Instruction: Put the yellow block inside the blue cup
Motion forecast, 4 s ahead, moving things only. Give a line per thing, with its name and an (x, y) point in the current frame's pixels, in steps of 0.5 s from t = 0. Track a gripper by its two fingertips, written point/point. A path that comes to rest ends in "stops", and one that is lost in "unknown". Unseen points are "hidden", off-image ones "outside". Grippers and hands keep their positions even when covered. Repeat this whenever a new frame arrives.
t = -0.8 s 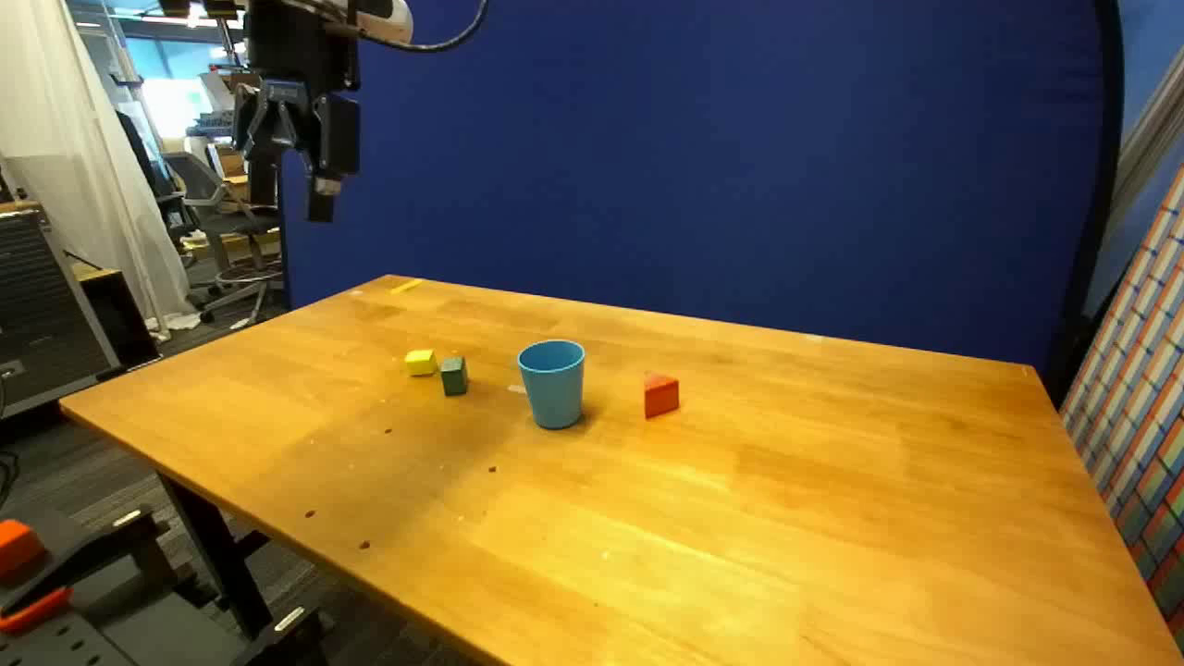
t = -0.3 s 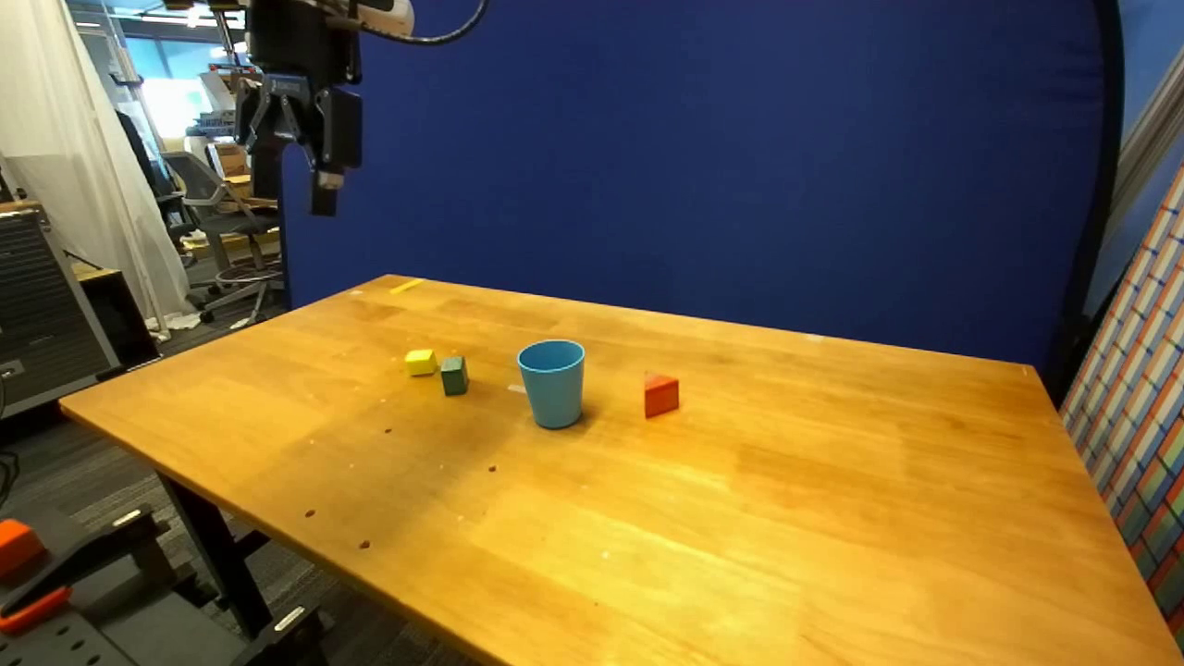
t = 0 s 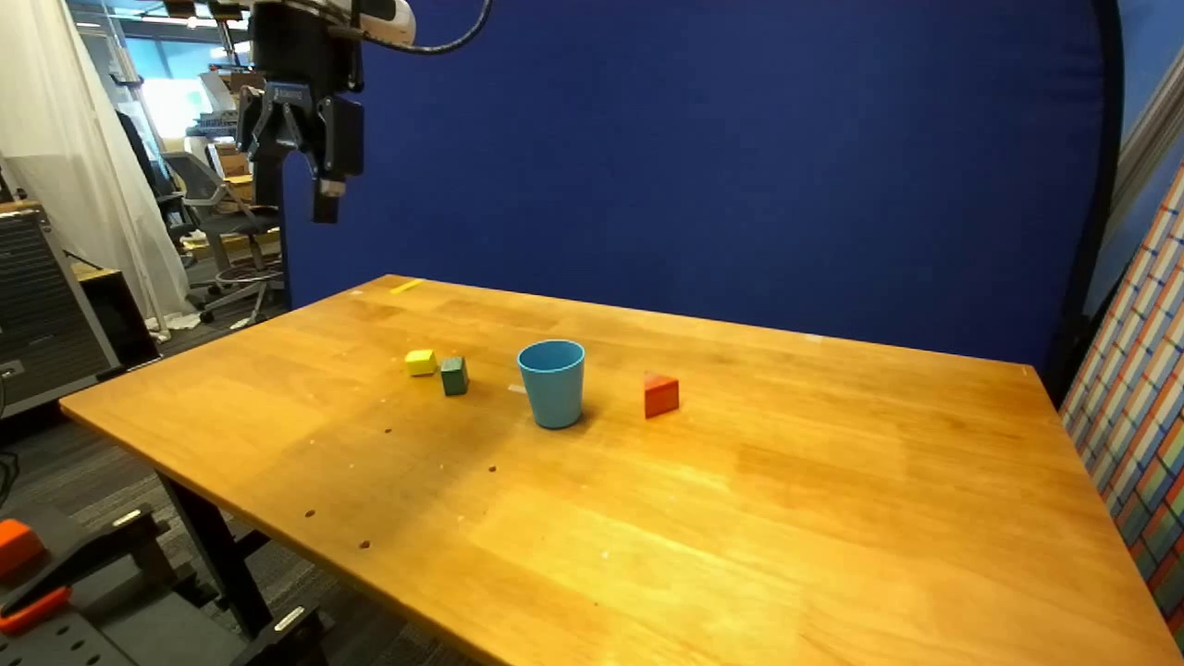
yellow block: (420, 363) (420, 363) (420, 363) (420, 363) (424, 363) (448, 345) (494, 307) (536, 272) hidden
black robot gripper: (268, 205)/(326, 222) (322, 299)/(376, 319) (359, 323)/(411, 337) (388, 343)/(438, 352) (413, 353)/(449, 359) (447, 337)/(471, 343) (493, 301)/(516, 308) (537, 270)/(559, 277) (539, 292)/(563, 298)

